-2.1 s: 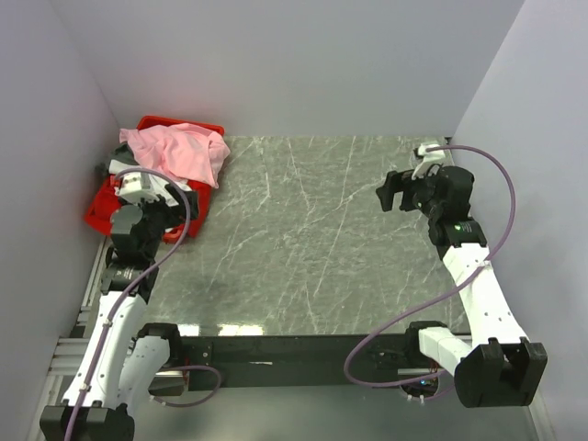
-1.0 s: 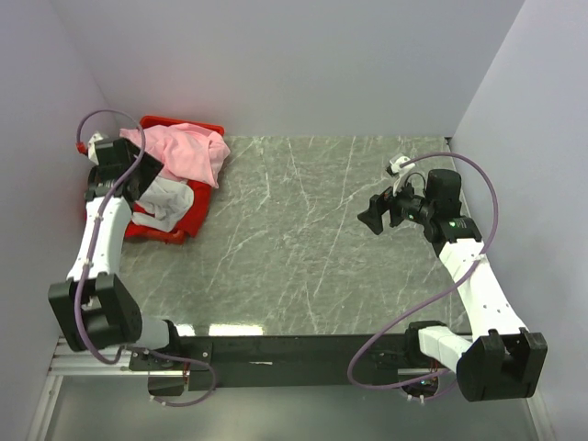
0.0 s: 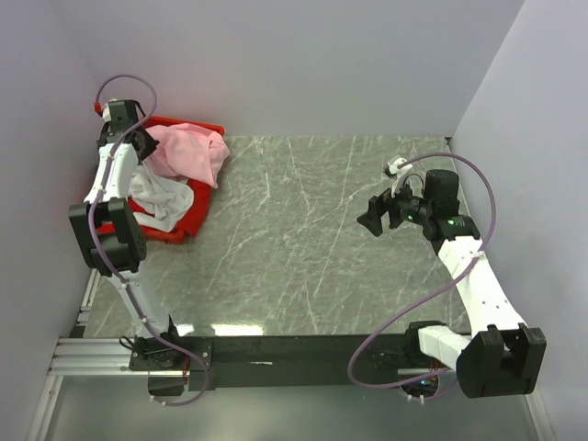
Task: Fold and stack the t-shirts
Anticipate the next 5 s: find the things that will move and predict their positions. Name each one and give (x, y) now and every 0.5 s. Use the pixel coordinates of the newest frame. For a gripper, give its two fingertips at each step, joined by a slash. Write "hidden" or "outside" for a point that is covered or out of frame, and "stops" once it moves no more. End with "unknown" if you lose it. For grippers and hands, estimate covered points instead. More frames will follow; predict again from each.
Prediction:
pink t-shirt: (183, 152) (204, 69) (267, 172) (300, 223) (306, 231) (306, 231) (306, 231) (310, 227) (319, 223) stops
robot's left gripper: (151, 150)/(151, 150) (176, 5)/(176, 5) (273, 73)/(273, 73) (285, 206)/(300, 207) (232, 188)/(262, 196) (214, 201)/(246, 211) (215, 203)/(247, 212) (227, 199)/(257, 207) (271, 173)/(292, 169) (275, 180)/(294, 174) (286, 180)/(297, 175)
robot's right gripper: (358, 218)/(378, 200) (363, 216)/(384, 199) (374, 211)/(398, 196) (375, 213)/(397, 197) (355, 229)/(369, 217) (341, 230)/(353, 224) (337, 233)/(348, 229) (355, 216)/(355, 216) (377, 218)/(377, 218) stops

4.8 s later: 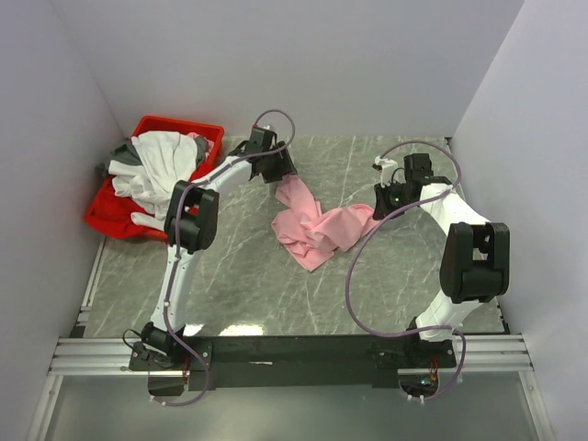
pink t-shirt: (319, 223) (319, 223) (331, 184) (333, 157) (324, 164) (324, 168) (320, 154) (329, 211) (330, 230) stops
robot's left gripper: (283, 179)/(297, 173) (294, 179)/(294, 179) (271, 136)/(271, 136) (206, 79)/(206, 79) (182, 70)/(182, 70) (207, 69)/(207, 69) (224, 48)/(224, 48) (245, 245)/(250, 244) (229, 243)/(249, 237) (247, 223)/(266, 220) (238, 219)/(259, 217)
robot's right gripper: (374, 217)/(374, 217) (374, 217)/(374, 217) (395, 182)/(395, 182) (453, 124)/(453, 124) (477, 110)/(477, 110) (450, 102)/(450, 102) (450, 83)/(450, 83) (403, 256)/(406, 251) (392, 258)/(405, 241) (377, 242)/(387, 236) (374, 243)/(379, 241)

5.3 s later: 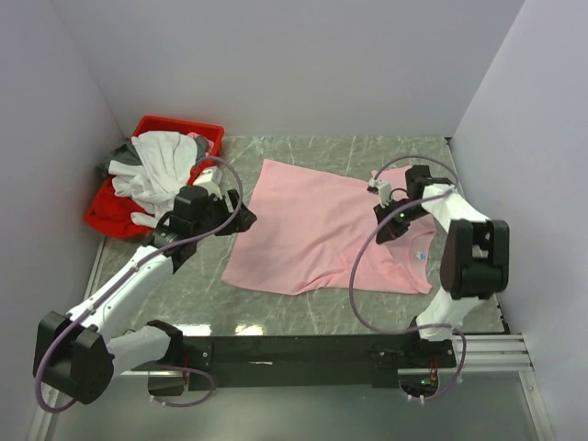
robot's left gripper: (235, 219)/(255, 217) (236, 215)/(257, 213) (245, 163)/(262, 158) (256, 159)/(270, 153) (260, 162)/(270, 157) (265, 163)/(272, 160) (268, 163)/(268, 163) (252, 165)/(252, 165) (253, 169)/(253, 169) (253, 172)/(253, 172) (250, 183)/(250, 183)
robot's right gripper: (377, 242)/(377, 242) (381, 318)/(379, 309) (395, 208)/(405, 203) (401, 179)/(411, 179) (408, 177)/(418, 180) (412, 174)/(420, 178) (416, 165)/(424, 168) (411, 166)/(420, 169) (402, 179)/(409, 180) (403, 185)/(403, 185) (401, 209)/(402, 209)

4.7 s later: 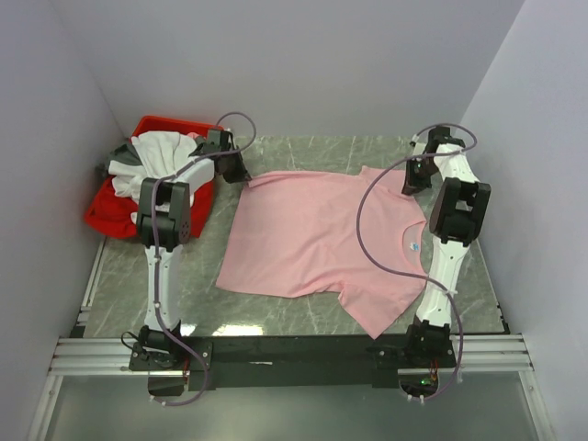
pink t-shirt: (329, 241) (329, 243) (329, 243) (329, 243) (329, 243) (329, 243) (329, 243) (334, 215) (348, 139) (349, 154) (333, 212)
robot's left gripper: (251, 178)/(251, 178) (250, 186)/(250, 186) (251, 186)/(251, 186) (252, 187)/(252, 187) (252, 188)/(252, 188) (253, 188)/(253, 188) (252, 186)/(252, 186) (245, 150)/(245, 150) (194, 48)/(194, 48) (108, 30)/(108, 30) (212, 120)/(212, 120)
robot's right gripper: (402, 196)/(402, 196) (405, 195)/(410, 196) (404, 179)/(410, 181) (398, 175)/(403, 177) (400, 176)/(405, 177) (400, 177)/(403, 177) (401, 183)/(401, 183) (405, 160)/(405, 160) (499, 61)/(499, 61) outside (449, 110)/(449, 110)

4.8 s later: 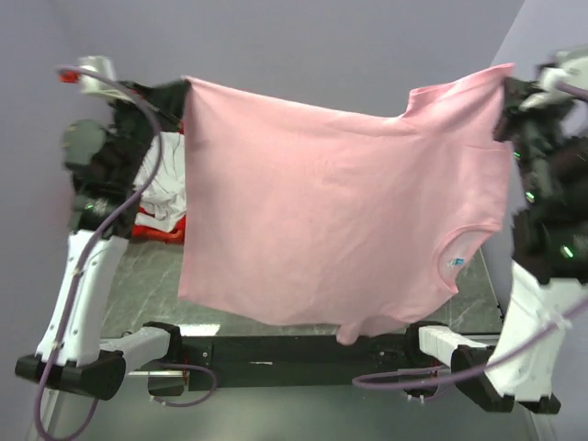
pink t-shirt: (339, 207) (321, 222) (312, 221) (311, 220) (311, 222) (311, 222) (310, 224) (309, 226) stops
robot's left gripper: (187, 80)/(187, 80) (235, 155)/(235, 155) (241, 139)/(241, 139) (239, 140)/(239, 140) (240, 147)/(240, 147) (237, 143)/(237, 143) (235, 149)/(235, 149) (234, 148)/(234, 148) (234, 143)/(234, 143) (234, 144)/(234, 144) (234, 150)/(234, 150)
robot's right gripper: (503, 74)/(503, 74) (398, 153)/(398, 153) (388, 138)/(388, 138) (387, 155)/(387, 155) (386, 158)/(386, 158) (387, 165)/(387, 165) (387, 169)/(387, 169) (386, 175)/(386, 175) (384, 184)/(384, 184) (382, 186)/(382, 186) (381, 189)/(381, 189)

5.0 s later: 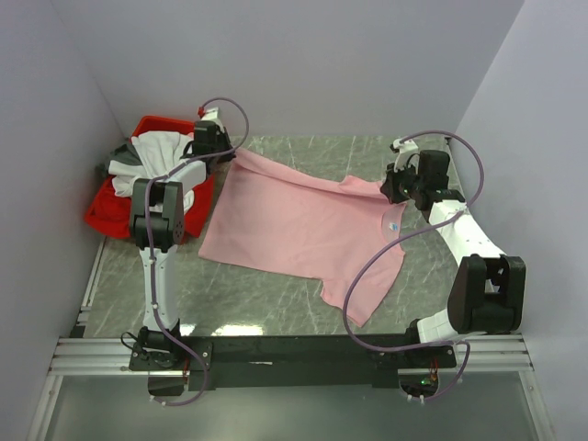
robot's left gripper: (234, 151)/(234, 151) (235, 164)/(235, 164) (234, 166)/(234, 166) (228, 166)/(229, 166) (223, 164)/(233, 161) (227, 155)/(239, 153) (230, 160)/(240, 158) (232, 162)/(241, 160) (235, 163)/(235, 163) (234, 149)/(234, 149) (235, 131)/(235, 131)
robot's right gripper: (381, 189)/(381, 189) (380, 193)/(380, 193) (380, 194)/(380, 194) (381, 196)/(381, 196) (380, 199)/(380, 199) (379, 201)/(379, 201) (378, 203)/(378, 203) (378, 203)/(378, 203) (378, 203)/(378, 203) (381, 200)/(381, 200) (397, 181)/(397, 181)

